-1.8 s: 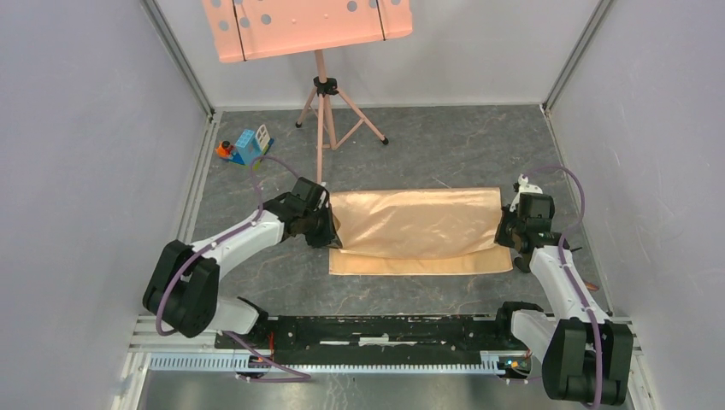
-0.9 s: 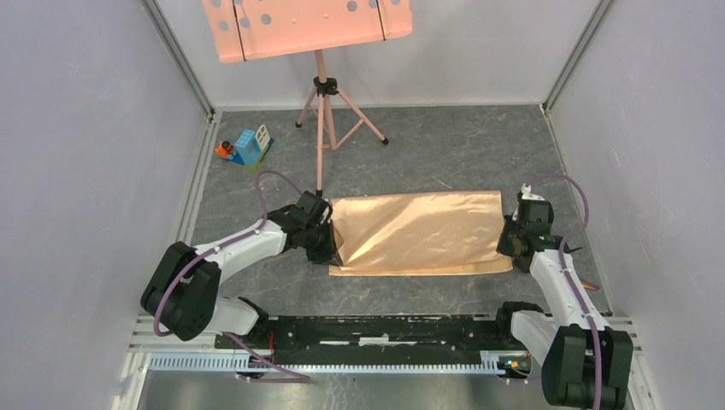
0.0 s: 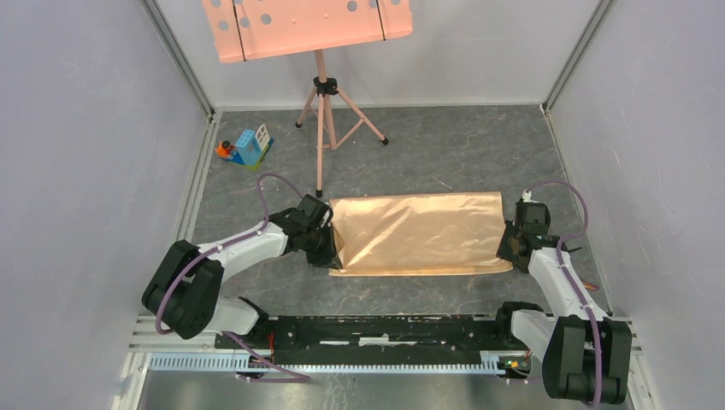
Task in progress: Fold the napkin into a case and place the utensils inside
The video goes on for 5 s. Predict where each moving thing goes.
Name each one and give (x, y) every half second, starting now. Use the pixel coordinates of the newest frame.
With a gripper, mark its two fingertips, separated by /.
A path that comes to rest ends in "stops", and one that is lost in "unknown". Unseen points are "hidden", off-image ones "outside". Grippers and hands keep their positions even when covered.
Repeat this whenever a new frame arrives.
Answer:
robot's left gripper: (340, 266)/(340, 266) (320, 250)/(339, 245) (335, 254)/(357, 248) (341, 220)/(364, 213) (341, 203)/(364, 193) (336, 205)/(360, 195) (342, 238)/(367, 231) (342, 244)/(366, 239) (332, 256)/(357, 252) (340, 243)/(363, 241) (341, 242)/(364, 246)
robot's right gripper: (504, 254)/(504, 254) (497, 229)/(523, 235) (478, 248)/(500, 254) (474, 217)/(494, 223) (468, 190)/(484, 198) (470, 190)/(489, 195) (459, 221)/(477, 225) (463, 236)/(482, 240) (467, 247)/(488, 250) (488, 223)/(508, 224) (488, 230)/(507, 230)

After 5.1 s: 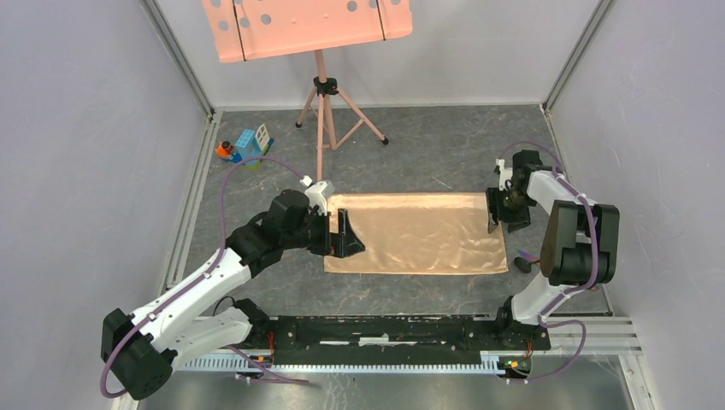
peach satin napkin: (416, 233) (416, 233) (414, 233) (425, 234) (417, 233) (403, 233) (392, 233) stops
robot's left gripper: (340, 243)/(363, 247) (338, 244)/(362, 248) (337, 243)/(361, 247) (340, 246)/(363, 250) (337, 242)/(360, 245) (333, 243)/(357, 245) (320, 243)/(344, 242) (317, 241)/(341, 239) stops
robot's right gripper: (489, 230)/(507, 230) (489, 233)/(501, 232) (493, 232)/(493, 232) (515, 232)/(515, 232) (479, 217)/(479, 217) (399, 222)/(399, 222) (375, 226)/(375, 226) (365, 224)/(365, 224) (358, 224)/(358, 224) (352, 225)/(357, 223) (387, 205)/(407, 199)

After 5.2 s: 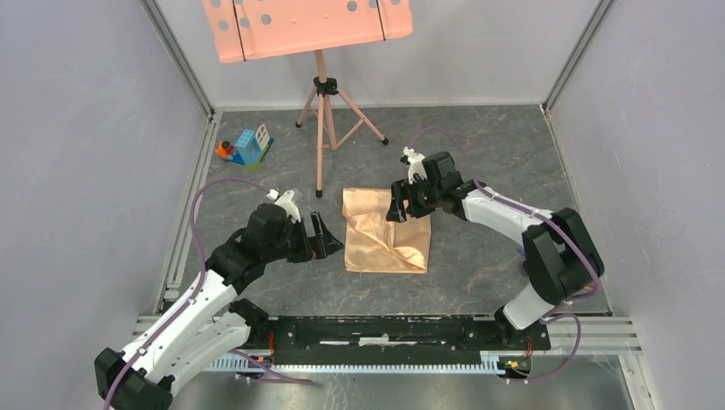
peach satin napkin: (386, 231) (386, 231) (386, 231) (386, 231) (386, 231) (385, 231) (384, 231) (410, 227) (429, 223) (429, 223) (418, 228)
robot's left gripper: (318, 249)/(341, 245) (320, 251)/(342, 244) (319, 250)/(342, 243) (314, 249)/(338, 241) (315, 246)/(339, 239) (314, 246)/(338, 239) (315, 245)/(339, 237) (329, 244)/(353, 236) (357, 240)/(381, 235) (402, 223)/(419, 222) (382, 243)/(400, 243)
robot's right gripper: (388, 217)/(406, 211) (385, 227)/(396, 222) (374, 235)/(382, 232) (373, 245)/(385, 235) (376, 224)/(389, 220) (362, 228)/(372, 224) (361, 249)/(373, 241) (413, 246)/(422, 242) (416, 185)/(429, 180) (448, 225)/(452, 224) (429, 228)/(433, 227)

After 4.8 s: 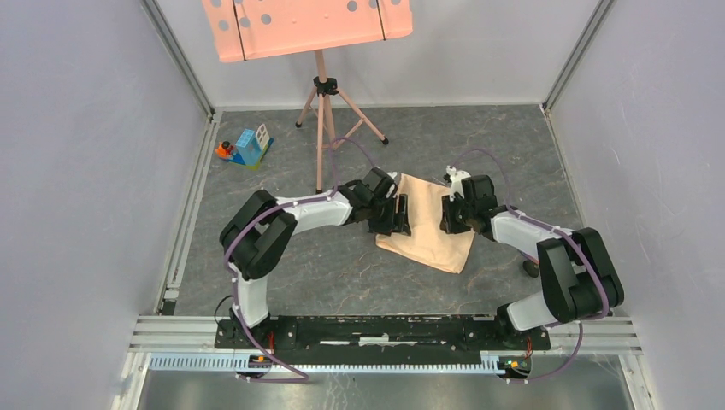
peach satin napkin: (428, 223) (414, 230) stops
robot's left gripper: (392, 234)/(409, 234) (370, 247)/(393, 247) (350, 260)/(364, 250) (357, 264)/(367, 256) (361, 262)/(364, 260) (360, 262)/(360, 262) (363, 262)/(363, 262) (370, 239)/(370, 239) (379, 198)/(379, 198) (366, 238)/(366, 238) (362, 246)/(362, 246)
robot's right gripper: (440, 226)/(444, 226) (425, 236)/(438, 231) (450, 249)/(469, 258) (443, 266)/(454, 275) (437, 268)/(446, 276) (438, 271)/(445, 277) (444, 275)/(444, 275) (449, 249)/(449, 249) (443, 203)/(443, 203) (425, 258)/(425, 258) (419, 262)/(428, 266)

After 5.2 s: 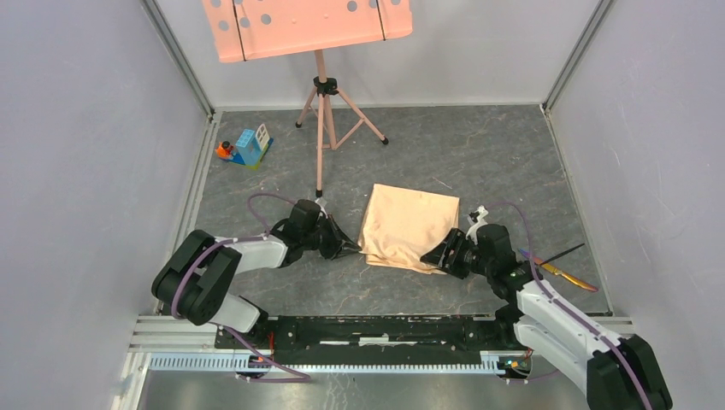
robot's left gripper: (360, 249)/(360, 249) (349, 252)/(366, 245) (353, 247)/(358, 245) (352, 248)/(352, 248) (347, 252)/(363, 248) (343, 242)/(362, 238) (351, 250)/(362, 248) (364, 249)/(364, 249) (368, 268)/(368, 268) (358, 275)/(366, 271) (360, 270)/(365, 268)
robot's right gripper: (421, 259)/(432, 265) (423, 261)/(435, 268) (424, 266)/(435, 274) (422, 270)/(432, 277) (422, 269)/(431, 277) (422, 270)/(431, 277) (423, 271)/(428, 276) (433, 271)/(433, 271) (446, 273)/(448, 274) (440, 274)/(452, 279) (439, 280)/(450, 284)

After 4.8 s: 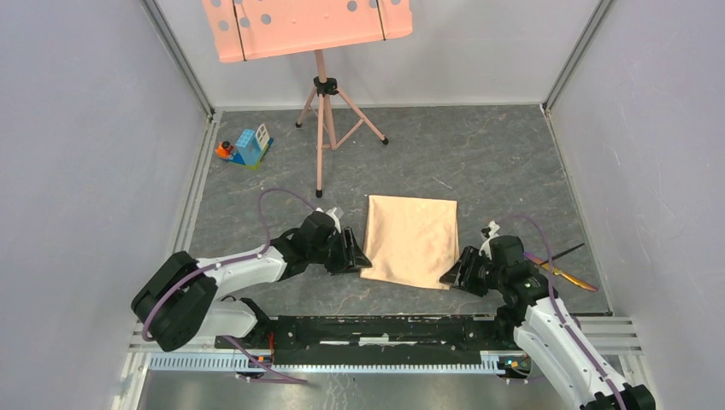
robot's left gripper: (358, 269)/(370, 265) (357, 270)/(357, 270) (358, 268)/(358, 268) (359, 269)/(359, 269) (360, 268)/(360, 268) (360, 268)/(360, 268) (363, 261)/(363, 261) (375, 233)/(375, 233) (364, 253)/(364, 253) (352, 262)/(366, 258) (355, 264)/(360, 263)
robot's right gripper: (440, 280)/(451, 285) (438, 280)/(449, 284) (439, 285)/(453, 288) (436, 285)/(447, 287) (435, 280)/(447, 282) (437, 281)/(442, 282) (443, 272)/(443, 272) (453, 238)/(453, 238) (432, 268)/(432, 268) (430, 273)/(436, 273) (423, 279)/(439, 281)

